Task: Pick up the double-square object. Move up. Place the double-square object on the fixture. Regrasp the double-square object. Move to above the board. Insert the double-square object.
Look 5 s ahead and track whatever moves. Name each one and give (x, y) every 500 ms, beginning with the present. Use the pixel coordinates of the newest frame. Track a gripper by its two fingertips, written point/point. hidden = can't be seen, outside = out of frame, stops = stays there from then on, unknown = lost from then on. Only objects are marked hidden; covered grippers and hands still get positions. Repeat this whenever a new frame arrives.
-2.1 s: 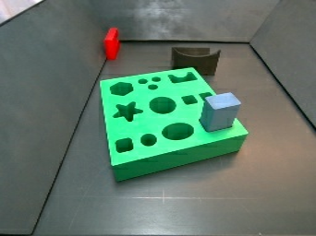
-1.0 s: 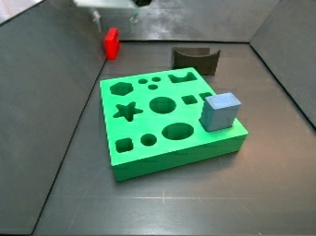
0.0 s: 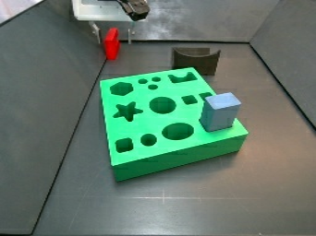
red double-square block: (112, 44) (112, 44) (117, 44) (116, 44) (117, 44) (116, 36) (115, 25) (113, 13) (112, 2) hidden hidden
gripper: (129, 44)/(103, 43) (131, 47)/(105, 48) (125, 48)/(110, 48) (123, 48)/(111, 48) (123, 48)/(112, 49) (123, 40)/(111, 41) (122, 29)/(110, 29) (121, 18)/(109, 18) (120, 6)/(106, 6) outside outside

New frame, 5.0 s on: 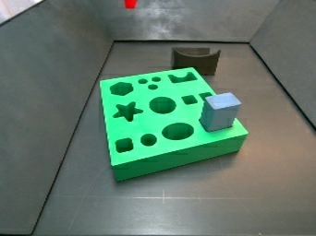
red double-square block: hidden hidden hidden (173, 2) (185, 9) (197, 17) (196, 41) stops
gripper: outside outside outside (180, 3)/(165, 5) (199, 6)/(184, 7) (207, 18)/(192, 19) (205, 45)/(191, 44) (205, 45)/(192, 45) (214, 45)/(184, 44) (219, 23)/(187, 22) (225, 3)/(189, 1)

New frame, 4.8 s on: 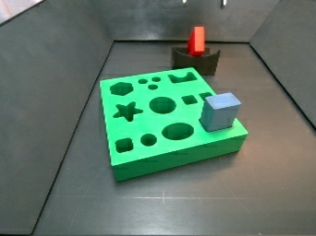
gripper: (222, 7)/(188, 6) (227, 1)/outside (226, 3)/outside (224, 2)/outside outside outside outside stops

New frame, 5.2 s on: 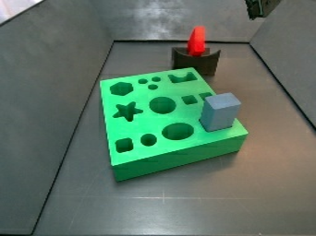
red double-square block: (197, 42) (197, 42) (197, 42) (197, 42) (197, 42) (197, 42) hidden (201, 27) (206, 8) hidden hidden
gripper: outside outside outside (210, 17)/(178, 17) (208, 36)/(178, 36) (207, 52)/(179, 52) (198, 57)/(185, 57) (205, 37)/(192, 35) (212, 13)/(198, 10) outside outside

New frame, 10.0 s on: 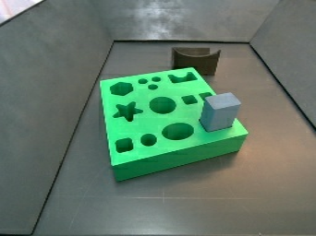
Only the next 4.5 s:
red double-square block: hidden hidden hidden hidden hidden hidden (193, 51) (194, 60) (197, 74) (200, 85)
gripper: outside outside outside outside outside (207, 25)/(184, 18) (196, 54)/(180, 44) (187, 79)/(177, 67) (194, 88)/(185, 76) (198, 97)/(190, 85)

